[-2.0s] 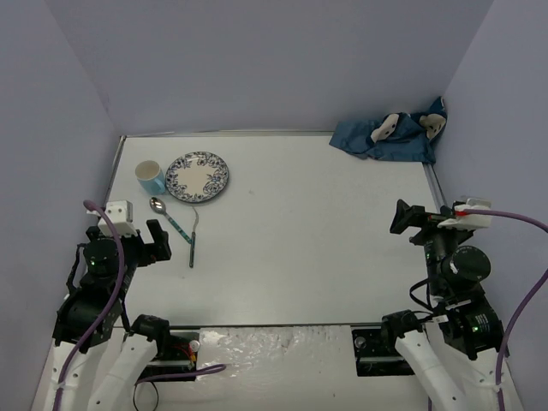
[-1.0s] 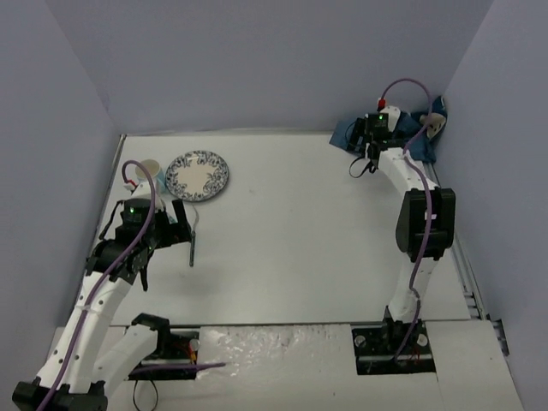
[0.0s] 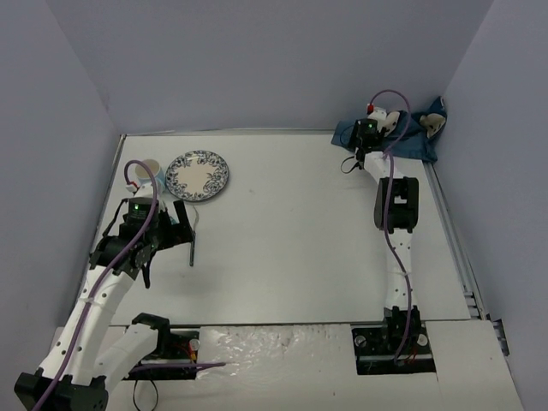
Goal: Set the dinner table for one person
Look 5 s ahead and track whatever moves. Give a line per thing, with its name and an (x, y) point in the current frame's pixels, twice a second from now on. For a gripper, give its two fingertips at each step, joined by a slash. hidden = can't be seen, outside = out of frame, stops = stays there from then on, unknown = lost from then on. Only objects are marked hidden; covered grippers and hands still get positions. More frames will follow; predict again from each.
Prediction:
blue cartoon placemat: (396, 136) (378, 160) (308, 209) (296, 222) (296, 220) (297, 220) (309, 227) (313, 236) stops
left gripper: (163, 208)/(179, 201) (169, 208)/(184, 201) (180, 202)/(196, 196) (194, 204)/(210, 200) (216, 206)/(230, 203) (233, 206)/(239, 204) (235, 207)/(239, 206) (233, 195)/(237, 193) (215, 214)/(227, 211) (211, 213)/(223, 209) (212, 214)/(223, 209)
right gripper: (355, 129)/(360, 130) (342, 161)/(346, 162) (279, 209)/(286, 211) (292, 181)/(309, 184) (316, 193)/(329, 196) (336, 203)/(341, 205) (366, 222)/(370, 224) (377, 219)/(384, 222) (376, 180)/(392, 187) (373, 177)/(390, 183) (367, 179)/(384, 186)

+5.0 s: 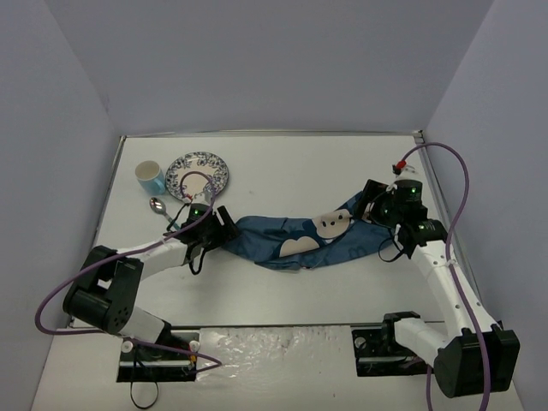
blue cartoon placemat: (313, 236) (313, 238) (307, 241) (305, 247) (308, 253) (307, 242) (291, 217) (286, 242) stops
left gripper: (211, 212)/(222, 206) (232, 245)/(235, 242) (226, 249)/(229, 246) (223, 253)/(225, 251) (221, 255)/(223, 253) (219, 233)/(221, 230) (212, 213)/(214, 210) (208, 254)/(211, 252) stops
right gripper: (369, 180)/(386, 187) (342, 175)/(360, 178) (296, 165)/(311, 165) (299, 207)/(313, 206) (314, 232)/(319, 231) (331, 215)/(335, 215) (339, 197)/(345, 199) (334, 237)/(349, 242) (336, 222)/(349, 228) (344, 218)/(353, 222) (354, 219)/(357, 220)

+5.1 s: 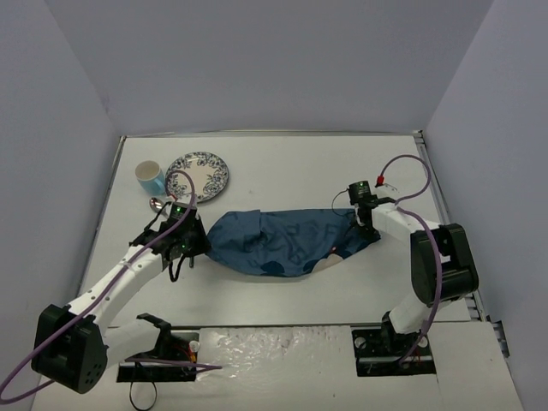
blue cartoon placemat: (289, 241) (293, 189) (330, 176) (325, 245) (322, 262) (325, 242) (330, 229) (332, 225) (333, 224) (335, 218) (337, 208)
left gripper: (208, 251)/(211, 248) (204, 164)/(206, 161) (183, 156)/(186, 152) (210, 184)/(213, 181) (230, 203)/(233, 200) (244, 189)/(247, 187) (240, 160)/(248, 157) (233, 139)/(246, 134) (255, 188)/(268, 186) (261, 182)/(273, 179) (262, 171)/(273, 168)
right gripper: (355, 218)/(358, 220) (397, 151)/(400, 154) (446, 169)/(449, 172) (435, 186)/(437, 189) (398, 190)/(401, 192) (392, 176)/(396, 178) (398, 148)/(415, 154) (402, 136)/(437, 149) (379, 212)/(394, 220) (379, 206)/(392, 214) (383, 189)/(396, 197)

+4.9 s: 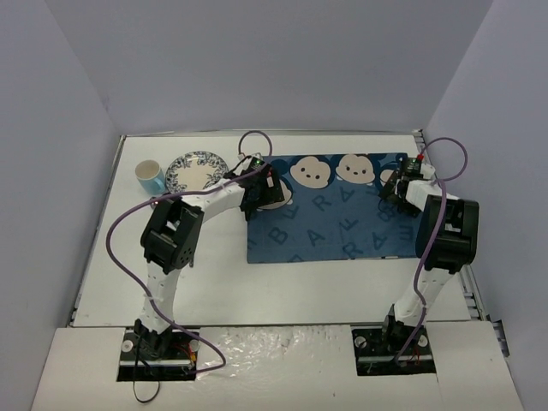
floral rimmed plate: (197, 177) (197, 177) (197, 177) (197, 177) (197, 177) (197, 177) (197, 176) (197, 172) (206, 174) (216, 182) (219, 186)
left gripper: (264, 174)/(275, 170) (251, 155)/(264, 150) (179, 162)/(204, 183) (164, 162)/(191, 187) (189, 165)/(214, 186) (207, 173)/(221, 186) (210, 177)/(218, 184) (212, 180)/(216, 184) (213, 190)/(215, 194) (210, 202)/(212, 206) (204, 203)/(204, 206)
right gripper: (382, 193)/(395, 201) (389, 162)/(405, 172) (364, 164)/(387, 186) (310, 176)/(334, 192) (290, 182)/(314, 195) (301, 188)/(325, 201) (309, 191)/(334, 205) (313, 192)/(338, 206) (314, 194)/(340, 207) stops

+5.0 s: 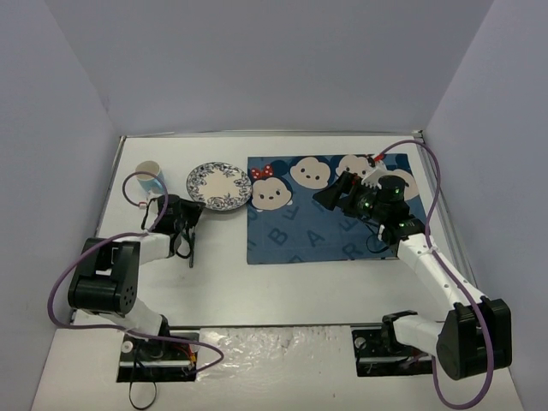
floral rimmed plate: (219, 186) (219, 190) (225, 194) (229, 193) (230, 191) (233, 180) (309, 180) (334, 194) (339, 199) stops
left gripper: (204, 203)/(204, 206) (202, 207)/(202, 210) (209, 213)/(208, 219) (214, 206)/(209, 219) (213, 207)/(212, 212) (213, 193)/(213, 197) (285, 185)/(284, 188) (309, 196)/(308, 199) (317, 197)/(311, 205) (311, 189)/(299, 203) (178, 131)/(191, 125)
right gripper: (315, 197)/(340, 209) (310, 200)/(336, 211) (308, 201)/(334, 212) (307, 201)/(334, 212) (307, 201)/(334, 212) (309, 197)/(336, 207) (318, 187)/(348, 198) (326, 188)/(356, 204) (329, 190)/(358, 207) stops

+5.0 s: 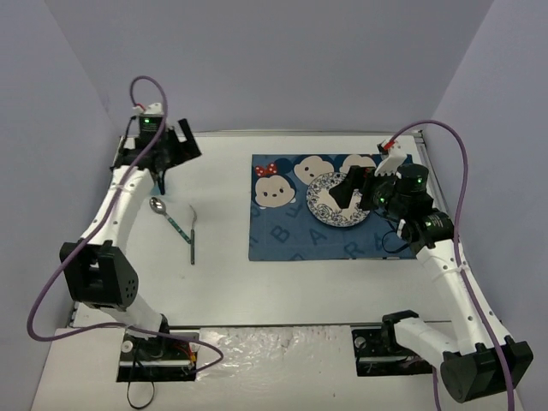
light blue mug: (151, 177) (151, 177) (151, 177) (156, 174) (172, 163) (227, 173) (235, 182) (232, 182) (237, 184) (284, 185) (360, 143)
left gripper: (169, 127)/(183, 120) (123, 132)/(135, 128) (131, 170)/(144, 167) (138, 167)/(144, 166) (156, 159)/(160, 157) (212, 166)/(216, 164) (222, 175)/(225, 173) (219, 176)/(223, 174) (217, 172)/(223, 170) (198, 154)/(213, 152) (172, 182)/(188, 178)
right gripper: (330, 193)/(360, 206) (327, 196)/(354, 206) (325, 196)/(352, 205) (318, 199)/(346, 207) (296, 195)/(323, 198) (251, 174)/(266, 206) (232, 184)/(250, 213) (235, 179)/(249, 205) (242, 178)/(247, 191) (286, 176)/(289, 186) (366, 140)/(366, 152)

